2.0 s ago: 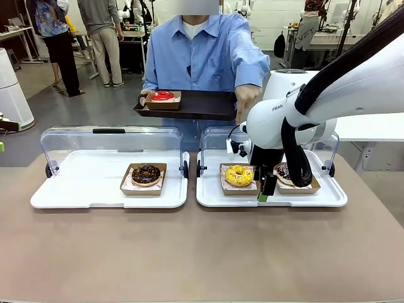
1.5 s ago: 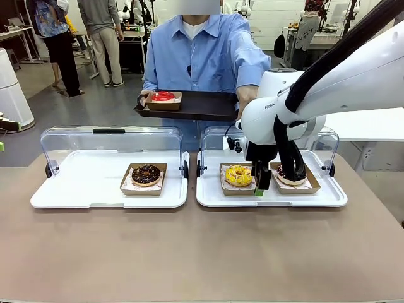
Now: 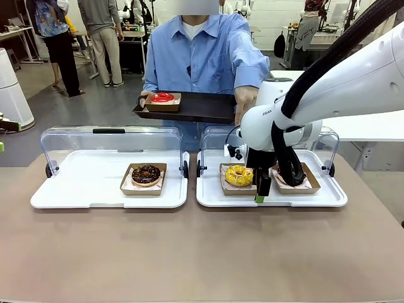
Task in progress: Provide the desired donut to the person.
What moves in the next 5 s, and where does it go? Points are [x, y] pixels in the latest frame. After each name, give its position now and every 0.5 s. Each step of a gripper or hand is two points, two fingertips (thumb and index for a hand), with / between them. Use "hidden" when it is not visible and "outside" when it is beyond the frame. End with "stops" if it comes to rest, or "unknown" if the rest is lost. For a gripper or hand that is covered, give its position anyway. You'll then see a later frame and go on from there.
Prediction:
yellow donut in paper box: [239, 179] [238, 178] [238, 178] [237, 178] [236, 171] [235, 164] [236, 142] [236, 138] [236, 138] [236, 138] [231, 130]
red donut in paper box: [163, 101] [165, 100] [166, 100] [167, 99] [167, 98] [168, 96] [166, 95] [160, 98] [157, 102] [157, 107] [157, 109]
black serving tray: [187, 107] [189, 106] [190, 105] [192, 104] [192, 102] [193, 100] [191, 99] [188, 102] [187, 107] [188, 111] [188, 113]
hand on the left: [150, 94]/[143, 106] [151, 93]/[144, 105] [152, 92]/[145, 105] [153, 92]/[146, 104] [152, 90]/[147, 103] [151, 89]/[147, 102] [149, 88]/[145, 101] [141, 90]/[137, 104] [138, 93]/[133, 109] [139, 97]/[132, 114] [139, 99]/[132, 116]
hand on the right: [239, 110]/[237, 125] [238, 105]/[238, 120] [237, 101]/[239, 114] [235, 96]/[240, 109] outside outside outside [236, 93]/[242, 106] [239, 96]/[244, 111] [243, 99]/[247, 115] [245, 101]/[249, 118]
robot's right gripper: [256, 194]/[257, 197] [256, 195]/[256, 195] [255, 195]/[255, 195] [253, 191]/[253, 192] [254, 184]/[254, 185] [259, 180]/[259, 180] [261, 151]/[261, 151] [261, 149]/[261, 149] [261, 149]/[261, 149] [261, 149]/[261, 149] [255, 143]/[255, 143]

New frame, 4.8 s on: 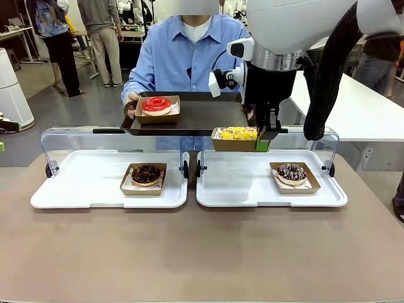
yellow donut in paper box: [236, 138] [223, 117] [210, 97] [209, 92] [214, 98] [215, 99] [220, 104] [221, 106] stops
robot's right gripper: [261, 149]/[261, 149] [239, 108]/[239, 109] [229, 95]/[229, 95] [235, 103]/[235, 104] [237, 107]/[237, 107] [236, 107]/[236, 107] [240, 113]/[240, 113] [239, 110]/[240, 117] [237, 106]/[239, 117] [237, 101]/[241, 117] [240, 100]/[246, 116]

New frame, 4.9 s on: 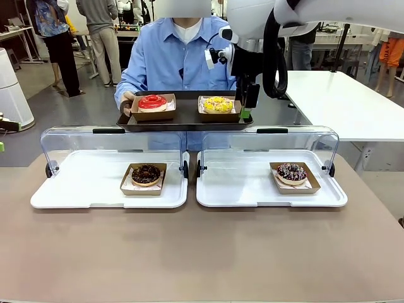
yellow donut in paper box: [218, 109] [218, 106] [222, 98] [242, 92] hidden hidden hidden [313, 84] [326, 91] [337, 97] [336, 99]
red donut in paper box: [153, 107] [153, 104] [162, 96] [191, 93] [229, 91] [263, 91] [296, 93] [325, 96] [341, 105] [353, 111] [353, 113]
black serving tray: [185, 111] [186, 109] [192, 101] [216, 96] [248, 93] [274, 92] [296, 92] [317, 93] [332, 100] [345, 106] [344, 108]
hand on the left: [134, 97]/[129, 115] [134, 96]/[129, 112] [143, 90]/[139, 103] [170, 89]/[171, 100] [210, 90]/[216, 100] [251, 94]/[258, 102] [293, 100]/[297, 106] [330, 106]/[332, 111] [346, 112]/[349, 118] [359, 118]/[362, 123] [357, 119]/[361, 125]
hand on the right: [242, 98]/[246, 114] [241, 95]/[244, 112] [241, 91]/[245, 104] outside outside outside outside outside outside [320, 90]/[317, 94] [321, 92]/[318, 95]
robot's right gripper: [239, 100]/[243, 117] [257, 114]/[266, 132] [272, 132]/[282, 153] [271, 132]/[280, 153] [271, 132]/[280, 153] [271, 132]/[280, 153] [285, 117]/[292, 135] [311, 108]/[321, 126] [341, 119]/[357, 135] [356, 131]/[371, 147] [356, 132]/[369, 148]

